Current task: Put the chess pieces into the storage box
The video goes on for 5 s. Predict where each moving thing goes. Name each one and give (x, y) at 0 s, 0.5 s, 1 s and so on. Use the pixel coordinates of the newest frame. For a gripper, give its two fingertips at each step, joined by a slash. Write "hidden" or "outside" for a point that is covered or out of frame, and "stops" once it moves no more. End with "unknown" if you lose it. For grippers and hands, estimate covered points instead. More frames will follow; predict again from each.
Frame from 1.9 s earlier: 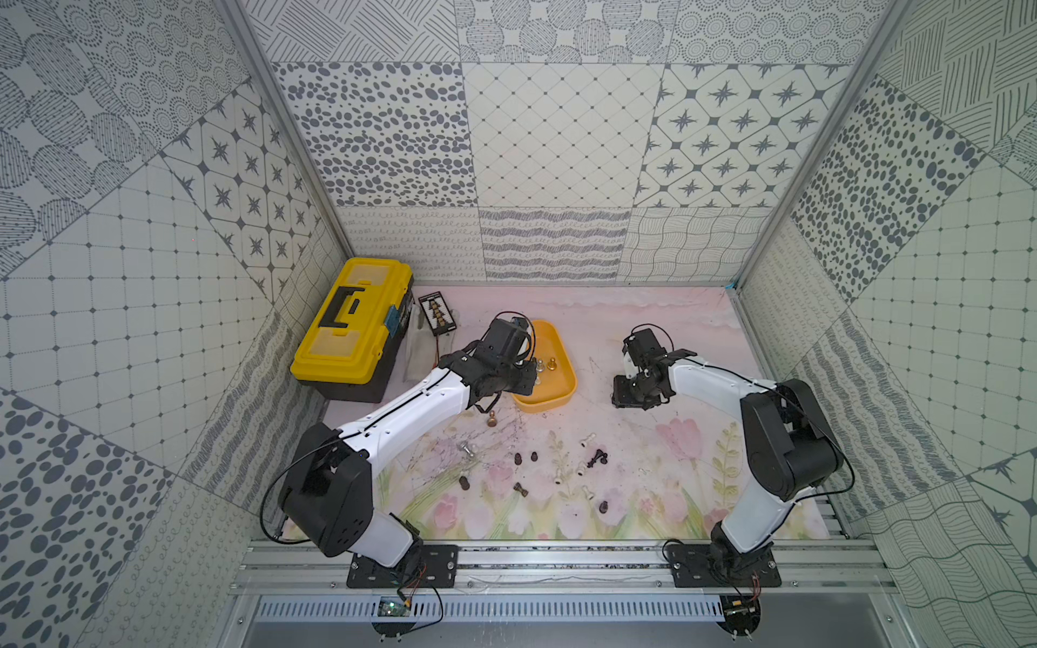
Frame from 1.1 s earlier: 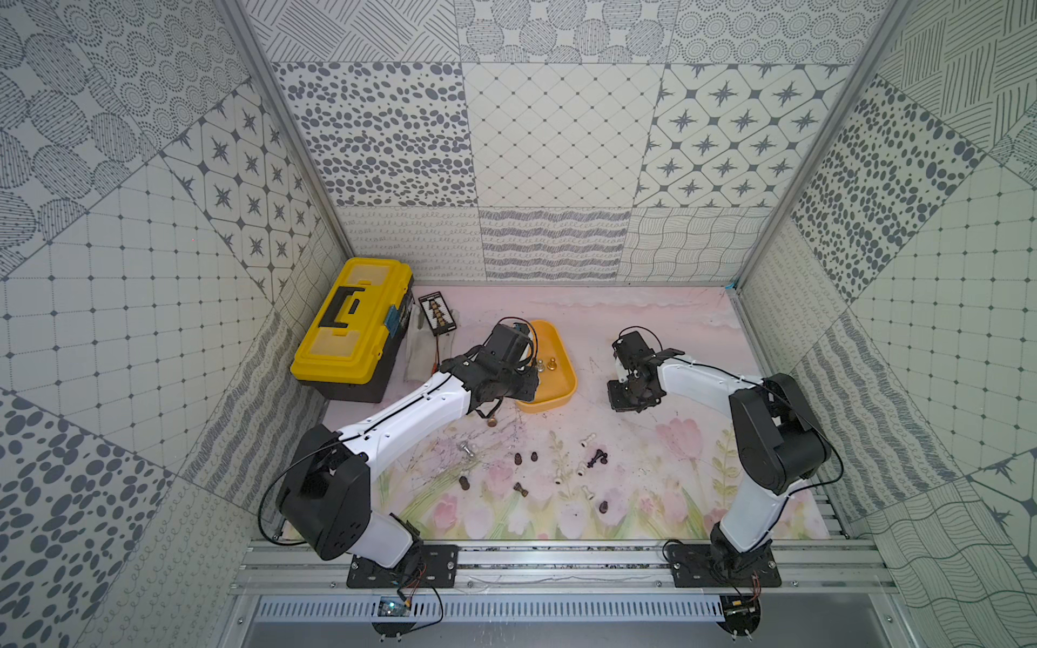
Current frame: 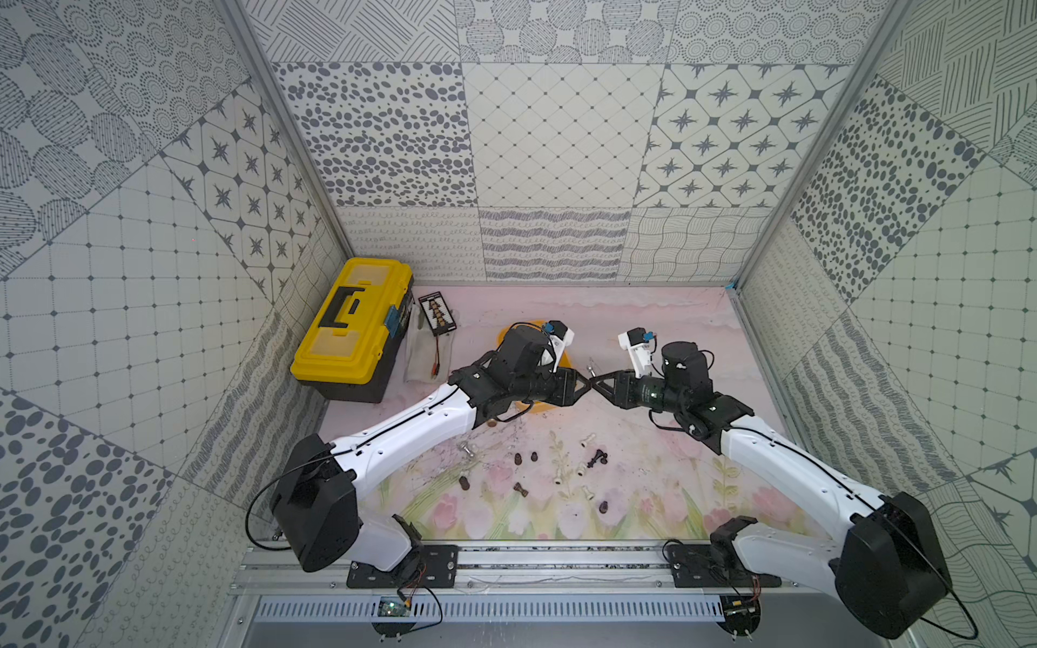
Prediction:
left gripper: (591, 379)/(588, 392) (589, 381)/(585, 391) (588, 382)/(586, 390) (588, 383)/(586, 389) (578, 369)/(578, 374) (533, 337)/(538, 337) (522, 347)/(531, 347) (521, 349)/(531, 349) (523, 365)/(534, 365) (519, 377)/(530, 377) (514, 388)/(526, 390)
right gripper: (591, 381)/(593, 386) (584, 389)/(586, 394) (583, 391)/(584, 396) (582, 392)/(584, 397) (575, 389)/(580, 400) (578, 381)/(583, 394) (583, 387)/(588, 399) (586, 419)/(591, 430) (590, 464)/(597, 476) (594, 482)/(600, 493) (599, 500)/(604, 510)

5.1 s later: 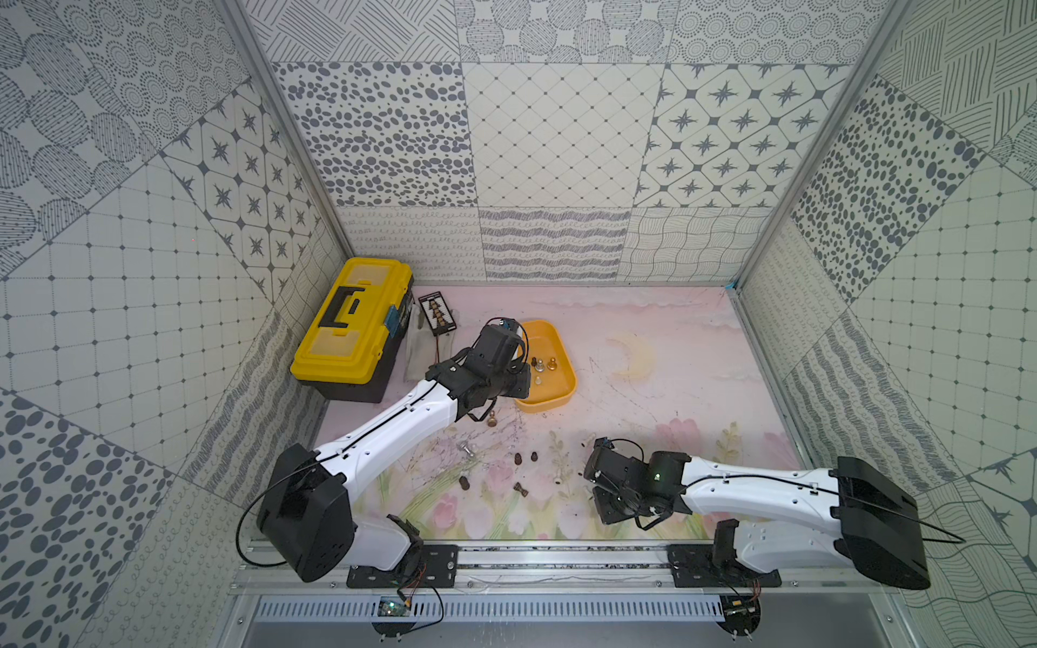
left gripper: (514, 390)/(525, 392) (517, 389)/(528, 390) (517, 389)/(528, 390) (506, 393)/(518, 394) (498, 398)/(510, 399) (496, 395)/(508, 397) (497, 395)/(509, 397) (527, 411)/(537, 415) (558, 434)/(567, 439) (582, 460)/(591, 460) (587, 464)/(598, 461)
right gripper: (599, 504)/(604, 514) (601, 505)/(604, 510) (611, 480)/(612, 484) (582, 391)/(583, 396) (532, 342)/(534, 346) (522, 333)/(525, 338) (525, 335)/(530, 343) (581, 352)/(585, 362) (622, 377)/(626, 388) (629, 382)/(634, 394) (648, 376)/(653, 387)

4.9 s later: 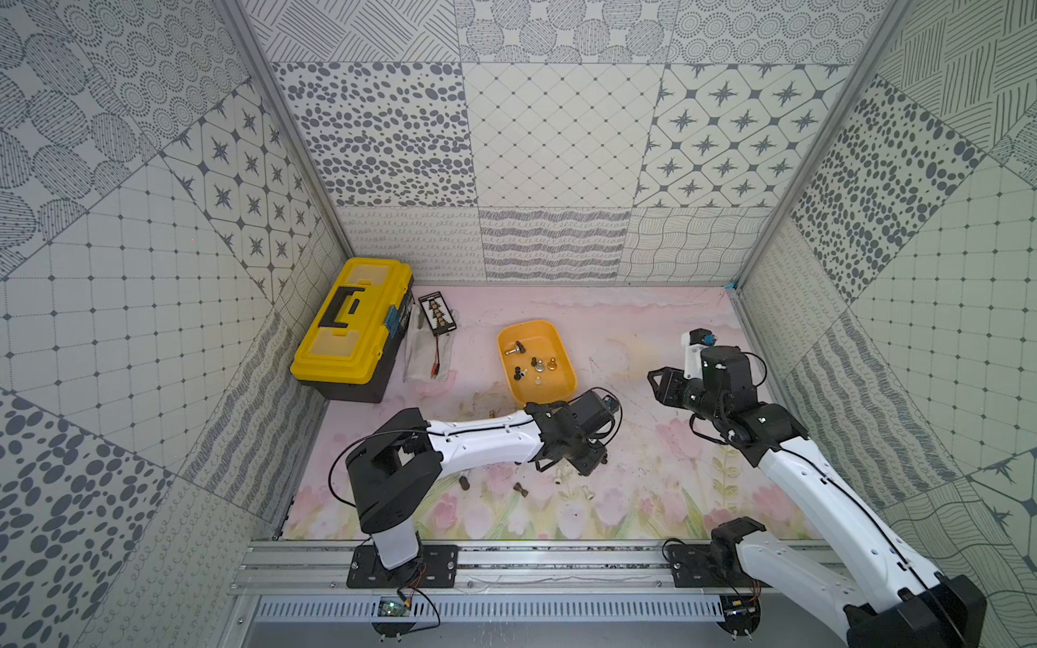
left gripper: (585, 463)/(596, 462) (591, 465)/(601, 458) (593, 462)/(599, 458) (593, 462)/(598, 458) (587, 434)/(592, 431) (562, 378)/(567, 377) (538, 338)/(543, 338) (535, 337)/(546, 337) (533, 360)/(545, 361) (501, 407)/(513, 408) (498, 412)/(509, 414)
right gripper: (648, 374)/(653, 386) (646, 381)/(651, 392) (645, 381)/(650, 392) (641, 381)/(646, 392) (638, 382)/(643, 393) (634, 385)/(639, 396) (626, 390)/(631, 401) (618, 401)/(623, 411) (613, 444)/(618, 454) (605, 453)/(610, 463) (603, 454)/(607, 461)

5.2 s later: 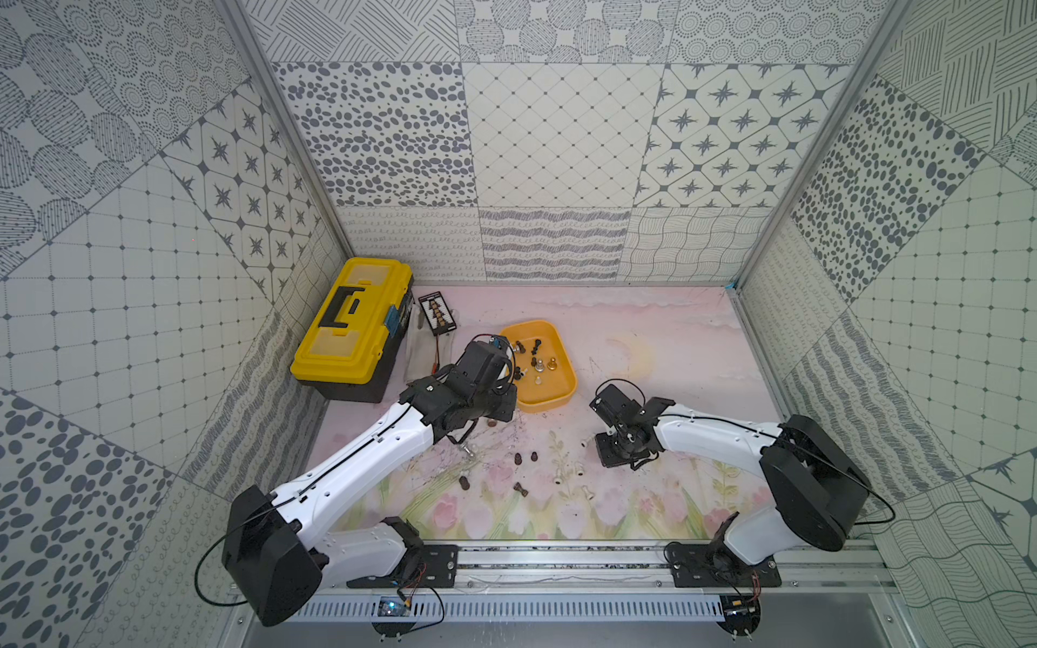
left gripper: (497, 413)/(509, 415) (497, 417)/(509, 419) (492, 417)/(504, 418) (497, 420)/(509, 422) (506, 425)/(517, 428) (526, 432)/(537, 434) (566, 444)/(576, 442) (588, 448)/(598, 445) (584, 445)/(593, 442) (583, 444)/(589, 440) (580, 434)/(585, 431)
right gripper: (603, 454)/(606, 460) (604, 450)/(606, 455) (571, 387)/(572, 391) (564, 368)/(567, 375) (566, 364)/(570, 373) (579, 365)/(584, 376) (609, 374)/(614, 385) (627, 379)/(632, 390) stops

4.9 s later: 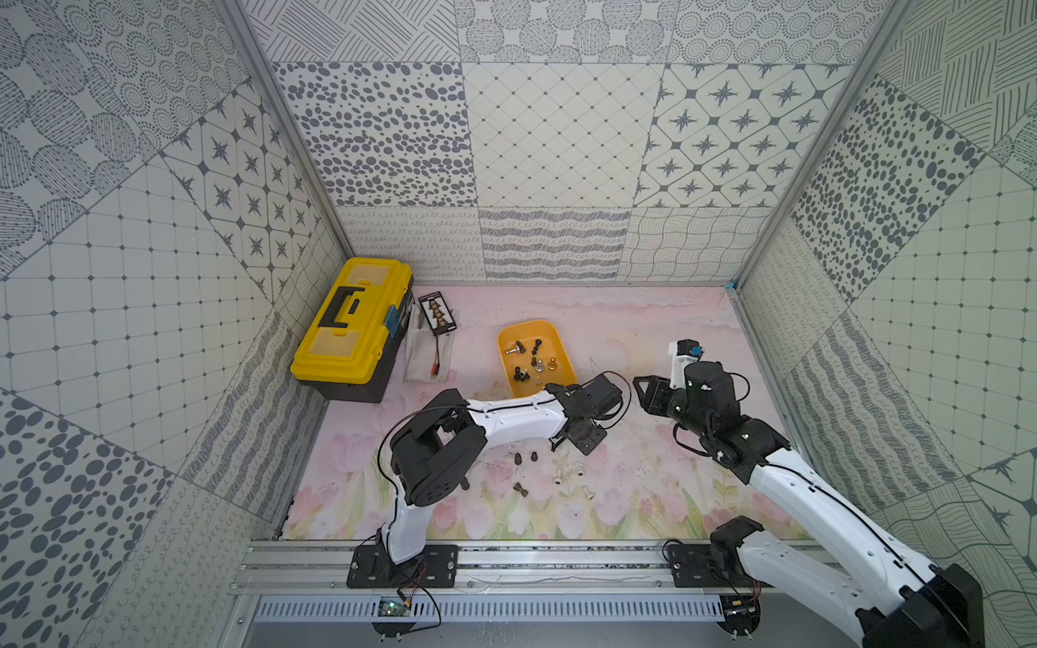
left gripper: (583, 442)/(588, 439) (569, 399)/(574, 397) (555, 393)/(561, 393) (542, 395)/(550, 396) (529, 397)/(539, 399) (517, 409)/(527, 412) (512, 418)/(522, 421) (511, 416)/(520, 420) (501, 421)/(511, 423) (501, 415)/(510, 417) (509, 403)/(518, 407)
right gripper: (634, 379)/(638, 390) (632, 382)/(637, 394) (618, 409)/(623, 420) (604, 439)/(609, 451) (591, 470)/(596, 481) (586, 488)/(592, 499) (583, 494)/(587, 499) (586, 494)/(590, 499) (578, 400)/(579, 405) (542, 358)/(544, 364) (541, 358)/(544, 368)

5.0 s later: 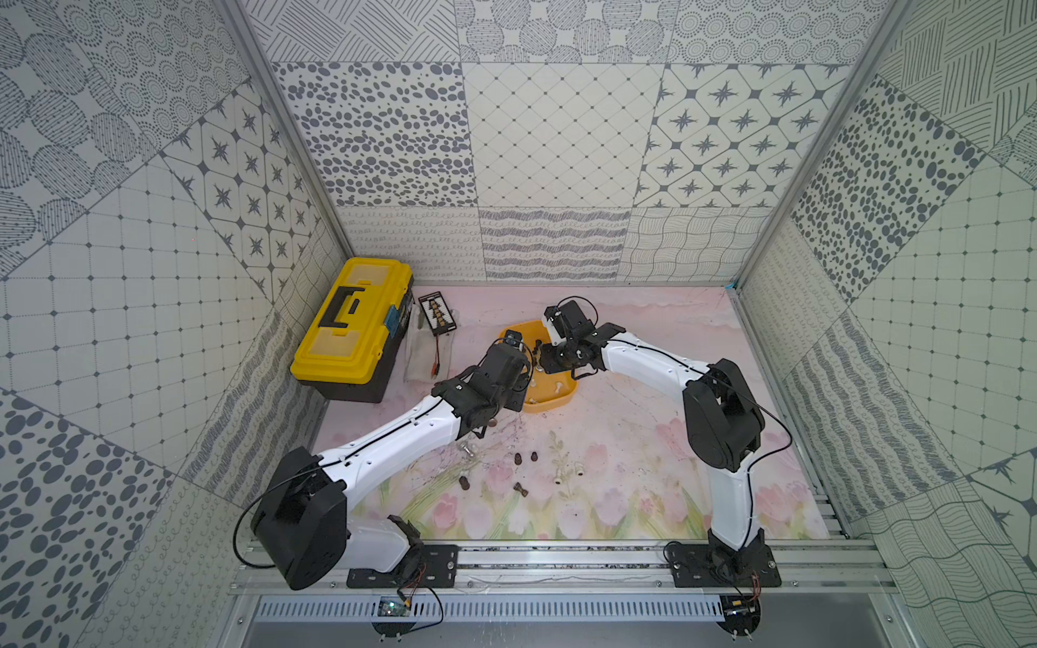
small silver chess piece: (578, 473) (578, 473) hidden hidden hidden hidden hidden hidden hidden hidden (551, 355)
left gripper: (509, 403)/(518, 407) (527, 426)/(536, 429) (577, 471)/(587, 470) (575, 479)/(586, 478) (577, 478)/(584, 477) (578, 478)/(583, 476) (577, 438)/(582, 437) (552, 378)/(557, 378) (545, 357)/(550, 357) (546, 352)/(554, 352) (546, 345)/(556, 347)
right gripper: (541, 358)/(544, 368) (575, 369)/(580, 381) (617, 386)/(622, 397) (624, 382)/(629, 394) (614, 384)/(619, 395) stops

